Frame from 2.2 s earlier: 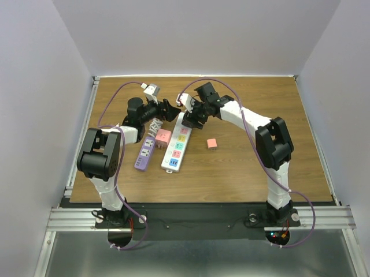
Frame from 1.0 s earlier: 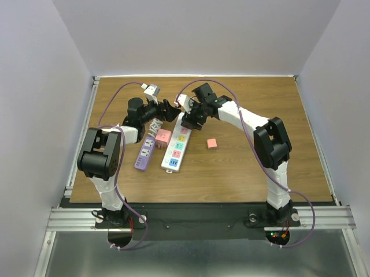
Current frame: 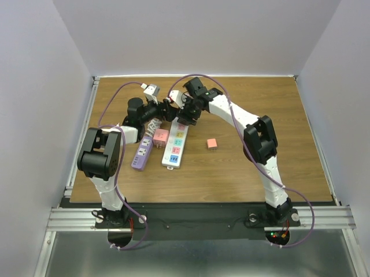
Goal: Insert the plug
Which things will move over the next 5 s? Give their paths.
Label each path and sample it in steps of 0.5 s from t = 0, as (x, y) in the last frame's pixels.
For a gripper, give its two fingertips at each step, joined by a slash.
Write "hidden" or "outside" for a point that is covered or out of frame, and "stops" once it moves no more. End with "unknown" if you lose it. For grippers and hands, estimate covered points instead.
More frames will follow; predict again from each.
robot's right gripper: (186, 124)/(190, 113) (185, 123)/(188, 112) (185, 123)/(188, 112) (186, 122)/(190, 111) (186, 122)/(189, 111) (186, 123)/(190, 111) (183, 123)/(189, 109) (184, 123)/(190, 109) (185, 122)/(190, 109) (184, 118)/(189, 103) (183, 121)/(188, 106)

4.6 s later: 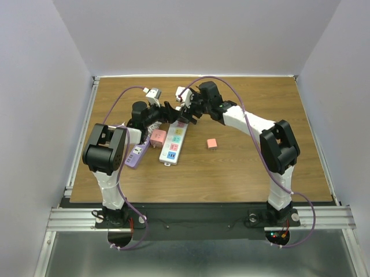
white power strip with coloured sockets: (175, 136) (175, 136) (175, 136) (174, 133) (173, 131) (173, 129) (172, 127) (169, 123) (167, 121) (166, 119) (170, 119)
purple power strip: (138, 152) (138, 152) (138, 152) (135, 150) (133, 149) (131, 148) (129, 147) hidden hidden hidden hidden
pink cube socket adapter: (158, 138) (158, 138) (158, 138) (156, 137) (155, 137) (153, 137) (151, 137) (148, 135) (146, 135) (143, 134) hidden
black cube plug adapter: (184, 115) (184, 115) (184, 115) (184, 112) (184, 109) (183, 108) (182, 105) (179, 101) (177, 99) (179, 100) (187, 103)
robot's left gripper: (170, 109)/(181, 112) (171, 109)/(181, 112) (171, 109)/(181, 112) (170, 109)/(182, 113) (170, 109)/(181, 112) (170, 109)/(181, 112) (170, 110)/(181, 113) (168, 109)/(179, 111) (166, 109)/(178, 110) (170, 110)/(182, 113) (181, 116)/(192, 120)
robot's right gripper: (183, 117)/(188, 102) (183, 122)/(188, 107) (183, 119)/(186, 108) (181, 116)/(184, 105) (181, 114)/(185, 104) (183, 113)/(187, 103) (181, 109)/(186, 99) (178, 106)/(183, 96) (174, 103)/(179, 94) (175, 104)/(180, 95) (182, 108)/(189, 99)

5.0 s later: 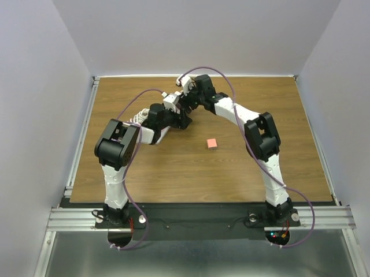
white power strip with coloured sockets: (170, 119) (172, 121) (175, 124) (178, 126) (187, 135) (190, 143) stops
black cube plug adapter: (187, 103) (190, 106) (197, 109) (199, 109) (203, 109) (206, 122) (204, 125) (206, 127) stops
robot's left gripper: (181, 116)/(192, 120) (172, 114)/(184, 117) (169, 114)/(182, 116) (176, 117)/(187, 120) (186, 124)/(194, 129) (191, 131)/(197, 136) stops
robot's right gripper: (182, 108)/(189, 99) (187, 112)/(195, 103) (194, 115)/(202, 107) (196, 117)/(204, 108) (200, 113)/(208, 105) (204, 126)/(213, 120) (202, 128)/(212, 122) (204, 129)/(214, 122) (204, 130)/(215, 124) stops

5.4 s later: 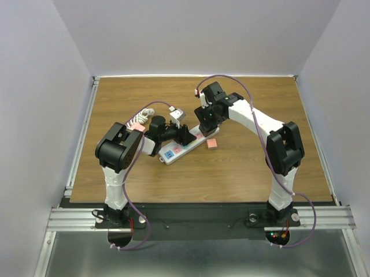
pink cube socket adapter: (137, 130) (137, 130) (137, 130) (137, 130) (137, 130) (137, 130) hidden hidden hidden (151, 134) (165, 126)
robot's left gripper: (190, 132)/(196, 138) (190, 132)/(196, 138) (190, 132)/(196, 137) (189, 131)/(196, 137) (191, 132)/(197, 137) (184, 132)/(193, 138) (147, 119)/(164, 117) (129, 133)/(145, 124) (132, 130)/(147, 122) (138, 128)/(150, 124) (158, 120)/(169, 120)
robot's right gripper: (205, 129)/(215, 123) (203, 129)/(213, 123) (203, 129)/(213, 123) (202, 128)/(214, 122) (205, 132)/(219, 126) (207, 128)/(224, 120) (208, 126)/(225, 117) (209, 126)/(224, 117) (208, 127)/(223, 117) (208, 127)/(223, 117) (204, 133)/(216, 120)

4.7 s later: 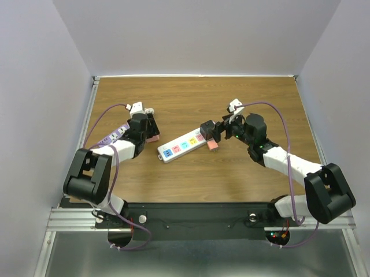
pink cube socket adapter: (151, 134) (174, 129) (190, 143) (198, 154) (201, 158) (201, 161) (202, 165) (202, 164) (201, 154) (205, 141) (206, 138)
robot's left gripper: (145, 130)/(157, 127) (167, 120)/(176, 123) (193, 138)/(198, 145) (199, 144)/(203, 152) (202, 149)/(203, 157) (203, 152)/(204, 160) (205, 155)/(205, 163) (204, 152)/(206, 162) (197, 134)/(201, 147) (191, 133)/(194, 151) (196, 145)/(197, 156)
robot's right gripper: (207, 129)/(221, 118) (203, 143)/(212, 127) (198, 160)/(200, 139) (200, 164)/(200, 142) (197, 164)/(198, 142) (200, 169)/(200, 147) (201, 171)/(198, 156) (202, 172)/(200, 157) (200, 162)/(202, 145) (202, 149)/(209, 135) (202, 147)/(209, 133)

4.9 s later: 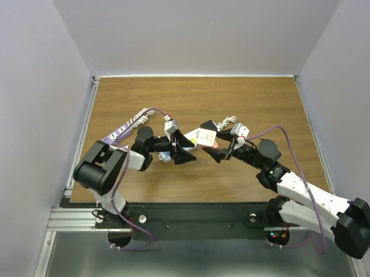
pink cube socket adapter: (206, 138) (205, 137) (205, 138) (202, 144) (202, 145) (203, 143) (205, 148) (207, 154) (205, 156) stops
robot's left gripper: (195, 145)/(196, 158) (194, 139)/(197, 153) (193, 134)/(197, 154) (194, 136)/(197, 158) (198, 139)/(199, 157) (199, 138)/(200, 154) (203, 143)/(203, 159) (203, 148)/(203, 163) stops
robot's right gripper: (202, 146)/(210, 132) (201, 146)/(208, 133) (201, 144)/(209, 131) (198, 155)/(203, 140) (198, 155)/(202, 140) (199, 152)/(204, 138) (199, 155)/(206, 138) (202, 153)/(213, 134) (206, 163)/(212, 141) (205, 163)/(206, 141) (204, 162)/(203, 143)

